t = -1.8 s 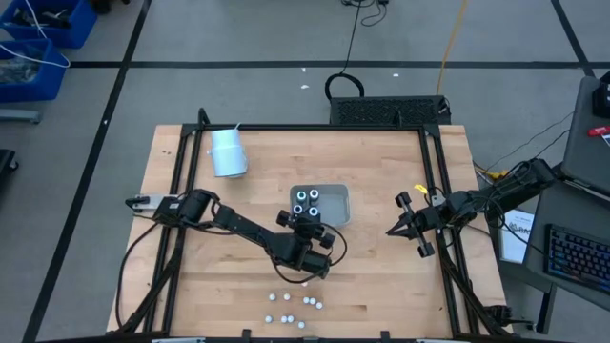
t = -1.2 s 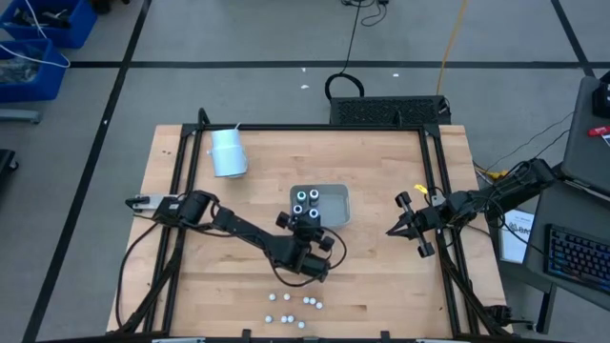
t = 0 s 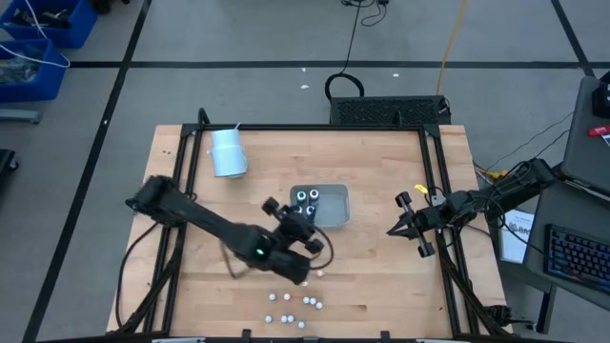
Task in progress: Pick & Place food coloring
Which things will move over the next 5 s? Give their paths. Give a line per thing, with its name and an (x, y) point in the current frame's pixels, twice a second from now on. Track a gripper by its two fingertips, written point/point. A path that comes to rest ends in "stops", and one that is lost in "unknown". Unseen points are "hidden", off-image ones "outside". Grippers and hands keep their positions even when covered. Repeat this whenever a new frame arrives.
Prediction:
robot's left gripper: (306, 197)/(315, 205) (301, 201)/(301, 202) (281, 185)/(280, 186) (256, 190)/(256, 191) (251, 199)/(251, 200) (253, 202)/(253, 202) (248, 189)/(248, 189) (247, 190)/(247, 190) (240, 194)/(240, 195) stops
robot's right gripper: (387, 234)/(387, 234) (387, 234)/(387, 234) (387, 233)/(387, 233) (388, 228)/(388, 228) (388, 225)/(388, 225) (383, 210)/(383, 210) (382, 211)/(382, 211) (382, 211)/(382, 211) (383, 213)/(383, 213) (378, 207)/(378, 207) (334, 237)/(334, 237)

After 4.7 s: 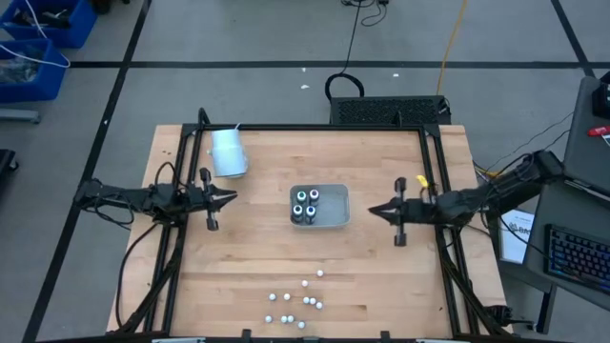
robot's right gripper: (367, 210)/(367, 210) (318, 254)/(318, 254) (315, 276)/(312, 268) (319, 278)/(315, 267) (319, 279)/(316, 269) (317, 279)/(314, 270) (314, 273)/(313, 270) (319, 236)/(318, 233) (327, 193)/(327, 190) (323, 193)/(324, 190) (322, 196)/(323, 194)

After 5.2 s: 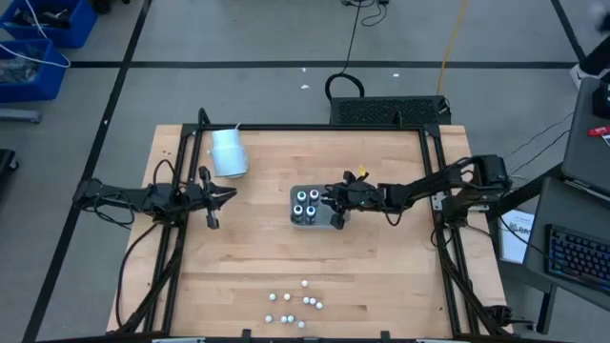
robot's right gripper: (320, 198)/(320, 195) (320, 197)/(321, 195) (320, 197)/(321, 195) (320, 198)/(321, 194) (320, 198)/(321, 194) (321, 198)/(322, 194) (321, 202)/(323, 194) (328, 195)/(330, 187) (358, 195)/(358, 195) (381, 193)/(381, 193) (381, 203)/(381, 203)

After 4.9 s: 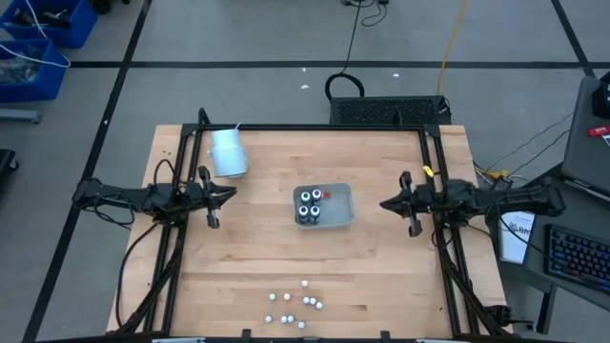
small blue food coloring bottle: (273, 297) (273, 297) (273, 297) (273, 297) (273, 297) hidden hidden hidden hidden hidden (247, 241)
robot's left gripper: (237, 188)/(238, 191) (239, 196)/(240, 198) (249, 211)/(249, 214) (269, 258)/(268, 261) (275, 295)/(273, 303) (276, 292)/(272, 306) (276, 292)/(273, 303) (276, 291)/(273, 302) (275, 292)/(273, 300) (270, 282)/(268, 286) (258, 246)/(257, 251)

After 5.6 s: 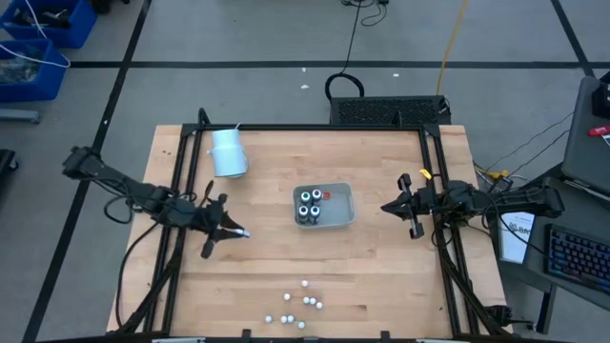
small blue food coloring bottle: (239, 232) (279, 225) hidden hidden hidden hidden hidden hidden (335, 212) stops
robot's left gripper: (245, 231)/(244, 235) (288, 223)/(287, 228) (338, 215)/(337, 219) (340, 201)/(340, 205) (338, 206)/(339, 210) (335, 209)/(336, 213) (336, 210)/(336, 214) (343, 204)/(342, 222) (322, 189)/(321, 201) (267, 198)/(267, 199) (244, 214)/(244, 214)

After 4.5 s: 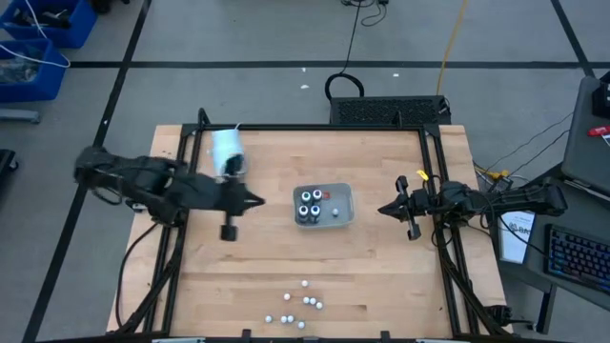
robot's left gripper: (267, 198)/(267, 199) (244, 214)/(244, 214) (235, 225)/(235, 226) (241, 222)/(241, 222) stops
robot's right gripper: (378, 211)/(378, 211) (378, 211)/(378, 211) (378, 211)/(378, 211) (378, 211)/(378, 211) (372, 213)/(372, 213) (350, 234)/(350, 234) (322, 268)/(322, 268) (317, 289)/(317, 289) (322, 304)/(322, 304) (320, 308)/(319, 303) (321, 310)/(319, 296)

